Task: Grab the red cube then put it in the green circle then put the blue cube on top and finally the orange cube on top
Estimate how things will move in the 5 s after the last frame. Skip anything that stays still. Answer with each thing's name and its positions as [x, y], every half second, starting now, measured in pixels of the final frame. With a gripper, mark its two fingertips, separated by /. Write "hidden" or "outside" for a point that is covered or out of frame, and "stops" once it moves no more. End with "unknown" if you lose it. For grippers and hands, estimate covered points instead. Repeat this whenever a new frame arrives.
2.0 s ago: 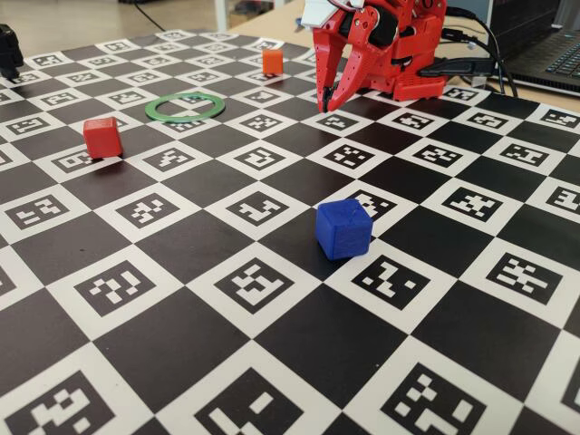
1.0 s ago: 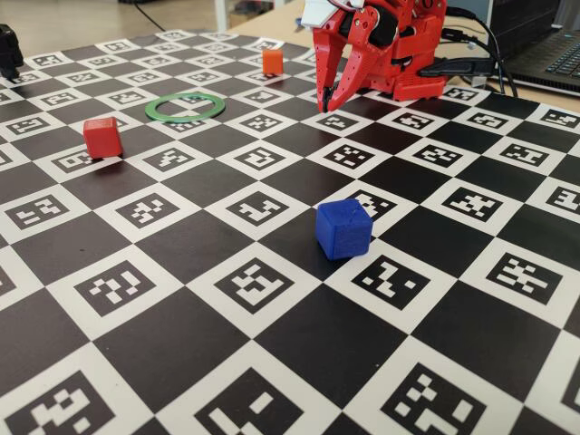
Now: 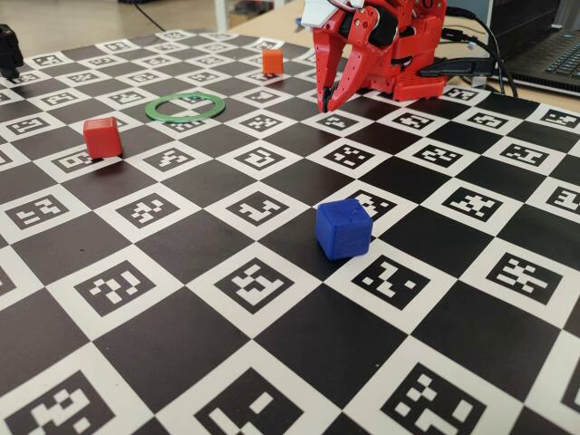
red robot gripper: [329, 111]/[322, 111] [329, 111]/[322, 111] [329, 111]/[322, 111] [337, 113]/[329, 114] [320, 83]/[313, 85] outside outside outside [48, 24]/[149, 60] [27, 50]/[131, 79] [28, 71]/[130, 92]

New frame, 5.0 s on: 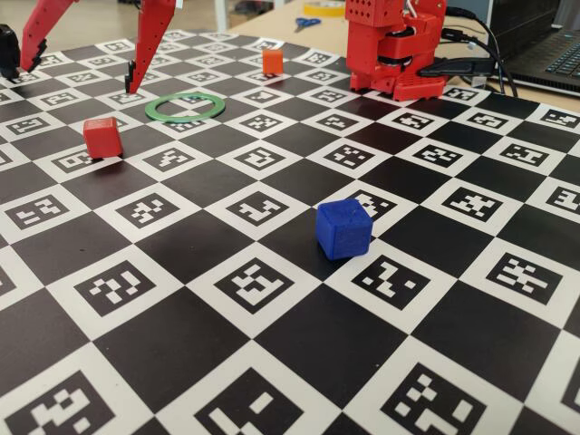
red cube: [102, 139] [102, 139] [102, 139] [102, 139] [102, 139] [108, 137] [140, 87] [169, 30] [186, 10] [193, 27] [190, 58]
red robot gripper: [28, 71]/[130, 92] [41, 118]/[138, 129] [44, 136]/[137, 143] [46, 140]/[134, 148] [70, 147]/[131, 149] [84, 150]/[130, 149] [117, 100]/[162, 100] [146, 41]/[187, 39] [166, 20]/[200, 17] [176, 40]/[204, 35] [174, 71]/[201, 66]

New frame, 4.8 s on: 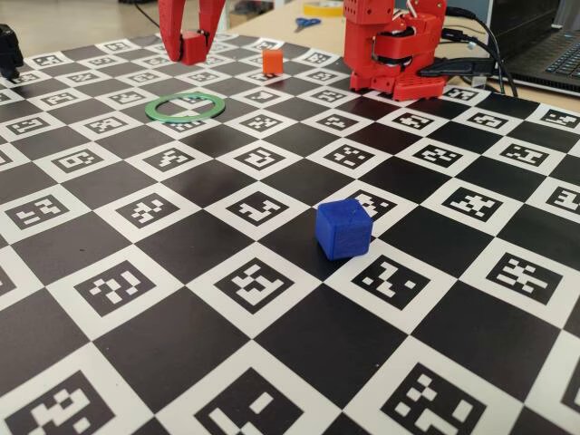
red cube: [192, 48] [187, 74] [187, 85] [188, 91] [188, 92] [188, 92] [184, 95] stops
red robot gripper: [176, 61]/[203, 56] [171, 87]/[199, 82] [170, 98]/[199, 93] [173, 104]/[201, 98] [172, 105]/[201, 99] [172, 105]/[201, 99] [157, 106]/[201, 99] [152, 105]/[204, 98] [173, 64]/[233, 57] [213, 37]/[282, 33] [294, 55]/[363, 51]

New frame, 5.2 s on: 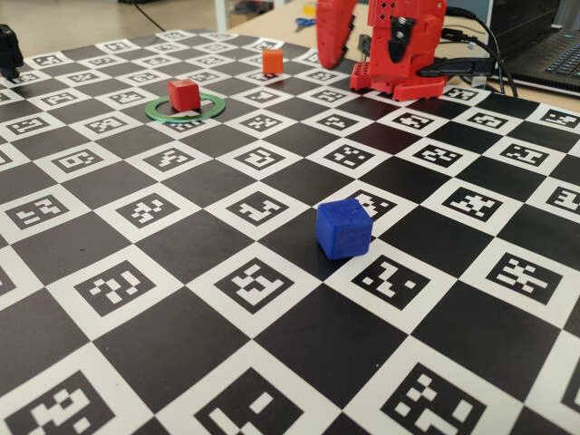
blue cube: [343, 229] [343, 229] [343, 229] [343, 229] [343, 229] [343, 229] [343, 229] [340, 229] [335, 227] [315, 215] [266, 147]
red robot gripper: [330, 68]/[397, 63] [343, 135]/[424, 128] [301, 167]/[397, 162] [298, 199]/[392, 190] [292, 216]/[384, 207] [286, 233]/[377, 223] [287, 242]/[372, 231] [293, 245]/[369, 233] [297, 245]/[361, 235] [285, 234]/[340, 224] [239, 165]/[289, 156]

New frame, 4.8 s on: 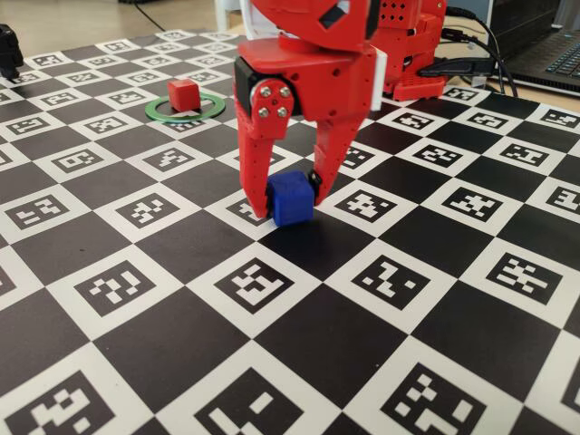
blue cube: [291, 198] [228, 69] hidden [198, 7] [185, 24] [179, 51] [180, 64] [181, 69] stops
red robot gripper: [264, 217]/[314, 207] [203, 87]/[250, 79] outside [179, 19]/[214, 14] [167, 36]/[201, 33] [161, 63]/[195, 58] [164, 77]/[196, 72] [164, 81]/[196, 76] [152, 85]/[198, 77] [148, 65]/[207, 60] [159, 40]/[221, 38]

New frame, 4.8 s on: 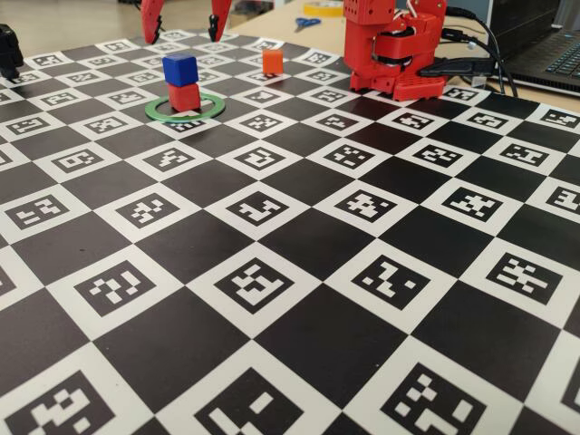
red robot gripper: [150, 43]/[215, 42] [173, 35]/[231, 33] [195, 26]/[247, 24] [217, 17]/[263, 15] [226, 29]/[274, 27] [234, 41]/[285, 38] [243, 53]/[295, 50] [241, 57]/[292, 56] [241, 60]/[290, 62] [252, 64]/[289, 63] [260, 65]/[288, 63]

